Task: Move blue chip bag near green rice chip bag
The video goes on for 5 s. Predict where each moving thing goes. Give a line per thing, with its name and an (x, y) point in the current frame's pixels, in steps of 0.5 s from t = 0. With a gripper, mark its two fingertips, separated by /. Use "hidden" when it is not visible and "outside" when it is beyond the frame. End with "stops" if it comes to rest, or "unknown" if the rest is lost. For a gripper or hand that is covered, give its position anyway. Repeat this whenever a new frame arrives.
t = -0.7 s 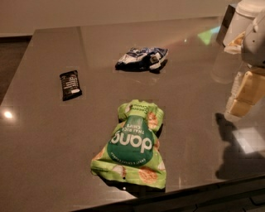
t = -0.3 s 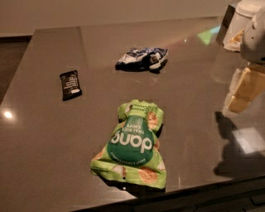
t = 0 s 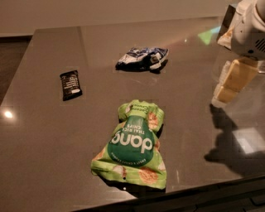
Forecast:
blue chip bag: (142, 59) (142, 59) (142, 59) (142, 59) (142, 59) (142, 59) (142, 59) (143, 59) (144, 58) (144, 59) (144, 65)
robot gripper: (217, 104)/(219, 42) (202, 89)/(211, 36) (187, 77)/(202, 32) (172, 69)/(191, 31) (157, 64)/(175, 32) (151, 64)/(167, 37) (145, 64)/(158, 41) (147, 62)/(157, 46) (150, 60)/(156, 50) (152, 60)/(155, 54) (154, 64)/(155, 58)

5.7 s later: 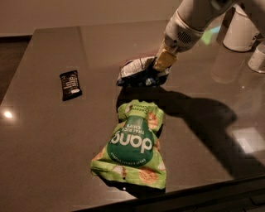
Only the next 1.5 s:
blue chip bag: (144, 73) (143, 81) (142, 89) (141, 94)
robot gripper: (156, 70)/(156, 64) (154, 76)/(154, 66) (151, 82)/(151, 68) (150, 86)/(149, 70)

